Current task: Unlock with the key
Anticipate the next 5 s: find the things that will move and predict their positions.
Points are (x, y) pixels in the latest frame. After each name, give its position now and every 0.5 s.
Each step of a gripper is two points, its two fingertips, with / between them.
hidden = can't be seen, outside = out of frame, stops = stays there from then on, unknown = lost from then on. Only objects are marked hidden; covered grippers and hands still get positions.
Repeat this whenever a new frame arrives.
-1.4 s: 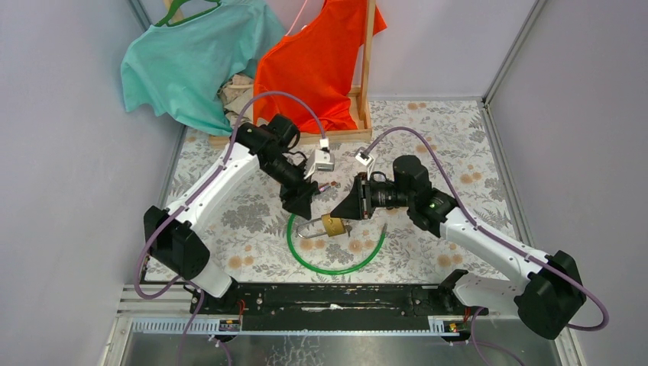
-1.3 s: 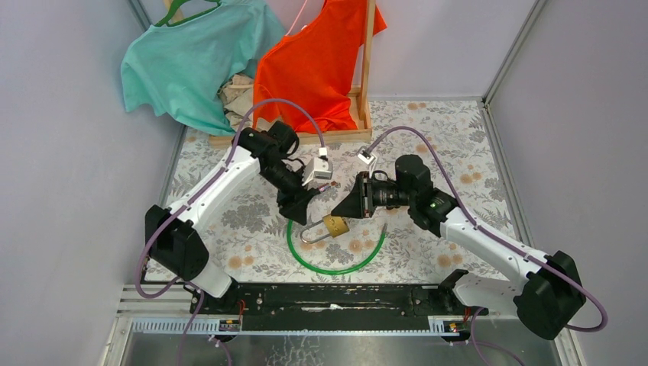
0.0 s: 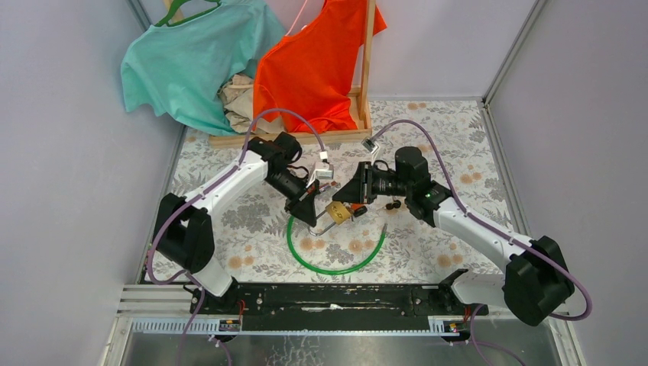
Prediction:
brass padlock with long shackle: (333, 216) (331, 216) (329, 216) (327, 216) (327, 213) (327, 210) (325, 207) (334, 211) (333, 220) (332, 228) (333, 230)
silver keys: (352, 214) (353, 218) (353, 222) (353, 226) (351, 226) (348, 224) (343, 213) (349, 222) (350, 227) (351, 232) (353, 234)
robot's left gripper: (317, 224)/(317, 224) (313, 220)/(313, 220) (314, 212)/(314, 212) (317, 200)/(317, 200) (308, 199)/(306, 217) (309, 201)/(309, 206) (299, 162)/(299, 188) (278, 156)/(290, 184) (271, 143)/(289, 166) (276, 148)/(294, 170) (271, 148)/(291, 170)
robot's right gripper: (333, 197)/(334, 197) (330, 204)/(334, 200) (334, 219)/(338, 213) (331, 220)/(331, 220) (331, 221)/(332, 220) (324, 212)/(325, 213) (317, 205)/(318, 207) (330, 214)/(332, 215) (329, 235)/(332, 235) (320, 235)/(336, 237) (333, 213)/(356, 208)

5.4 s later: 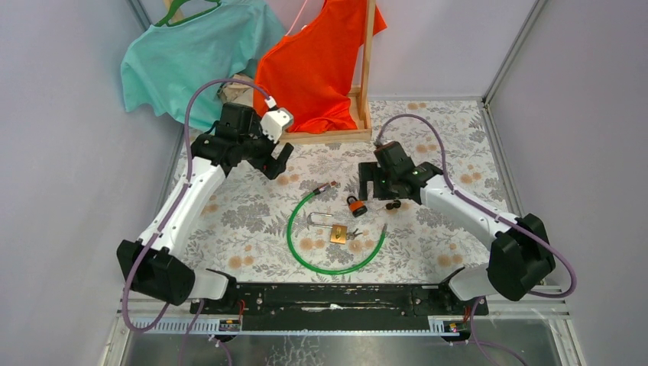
black-headed keys: (393, 204) (393, 204) (393, 204) (386, 198) (355, 186) (337, 178) (325, 179) (320, 180) (317, 183) (314, 192) (317, 197)
robot's left gripper: (265, 149)/(286, 168) (275, 162)/(293, 180) (277, 165)/(293, 182) (277, 168)/(294, 185) (296, 179)/(305, 194) (310, 177)/(315, 184) (316, 167)/(319, 168) (316, 171)/(318, 171) (315, 174)/(315, 174) (307, 183)/(307, 183) (310, 182)/(310, 182)
robot's right gripper: (361, 196)/(388, 194) (387, 199)/(405, 202) (392, 200)/(401, 201) (387, 193)/(393, 194) (353, 178)/(358, 177) (336, 178)/(341, 174) (324, 176)/(329, 171) (321, 177)/(326, 171) (312, 188)/(328, 170) (321, 180)/(327, 171) (312, 193)/(314, 187)

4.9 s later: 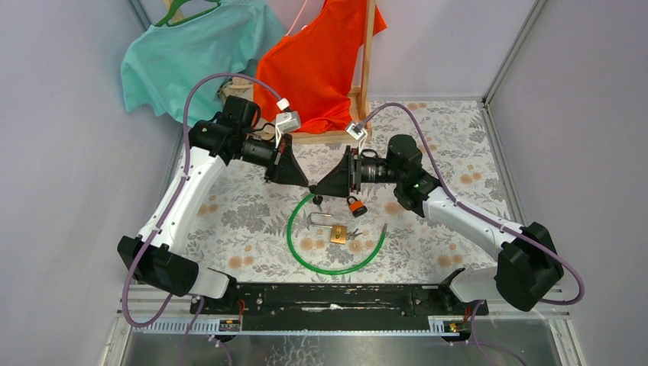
orange and black padlock: (356, 206) (356, 206) (356, 206) (356, 206) hidden (356, 206) (356, 206) (356, 206) hidden (345, 210) (334, 216)
black-headed keys: (316, 196) (320, 199) (323, 203) (327, 205) (337, 210) (382, 242) (399, 249) (399, 246) (399, 244) (399, 242) (394, 235)
robot's left gripper: (309, 183)/(309, 183) (312, 182)/(312, 182) (311, 176)/(311, 193) (310, 187)/(308, 201) (318, 193)/(317, 213) (333, 202)/(326, 222) (350, 196)/(342, 212) (349, 203)/(344, 212) (342, 211)/(342, 211) (336, 213)/(336, 213) (322, 219)/(322, 219)
robot's right gripper: (315, 190)/(317, 185) (313, 188)/(313, 188) (320, 193)/(320, 193) (326, 200)/(326, 200) (331, 207)/(331, 207) (383, 238)/(383, 238) (399, 243)/(399, 243) (401, 241)/(401, 241) (400, 238)/(400, 238) (400, 236)/(400, 236) (393, 231)/(393, 231)

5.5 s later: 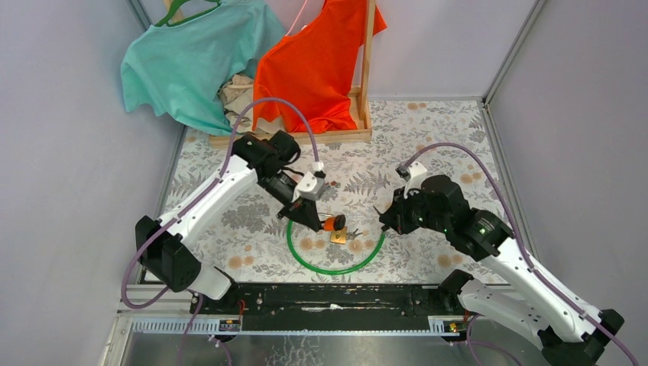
orange and black padlock: (333, 222) (322, 228) (326, 222) hidden hidden hidden (298, 240) (298, 237) (298, 235) (303, 231) (303, 238)
robot's left gripper: (321, 231)/(321, 231) (311, 229)/(311, 229) (316, 226)/(316, 226) (290, 248)/(290, 248) (285, 244)/(285, 244) (289, 224)/(283, 253) (293, 235)/(279, 259) (293, 239)/(283, 253) (291, 244)/(289, 246) (294, 236)/(294, 236) (297, 239)/(297, 239)

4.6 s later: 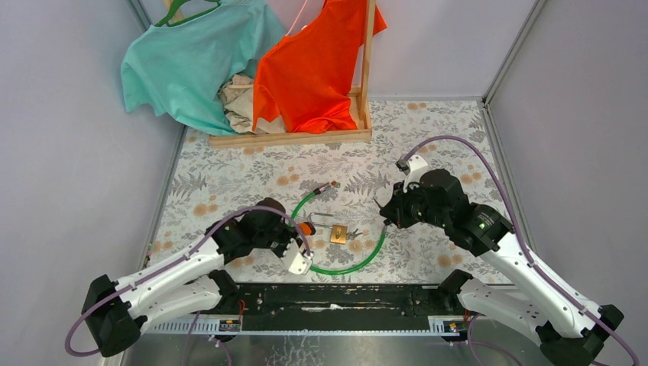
orange and black padlock: (305, 230) (303, 239) (302, 243) hidden (300, 240) (300, 239) (300, 239) (301, 238) hidden (309, 191) (318, 190)
black-headed keys: (383, 213) (384, 213) (385, 213) (387, 213) (395, 214) (401, 215) (402, 215) (402, 215) (403, 211) (374, 211) (348, 218)
robot's left gripper: (297, 234)/(297, 234) (296, 241)/(296, 241) (299, 244)/(299, 244) (304, 232)/(296, 256) (308, 229)/(300, 253) (305, 233)/(300, 247) (299, 232)/(293, 248) (299, 235)/(297, 240) (312, 219)/(311, 225) (315, 196)/(314, 201) (326, 196)/(323, 201)
robot's right gripper: (383, 211)/(383, 211) (384, 211)/(384, 211) (385, 211)/(385, 211) (386, 211)/(386, 211) (395, 212)/(395, 212) (403, 214)/(403, 214) (402, 214)/(402, 214) (402, 214)/(402, 214) (403, 209)/(403, 209) (371, 210)/(371, 210) (347, 217)/(347, 217)

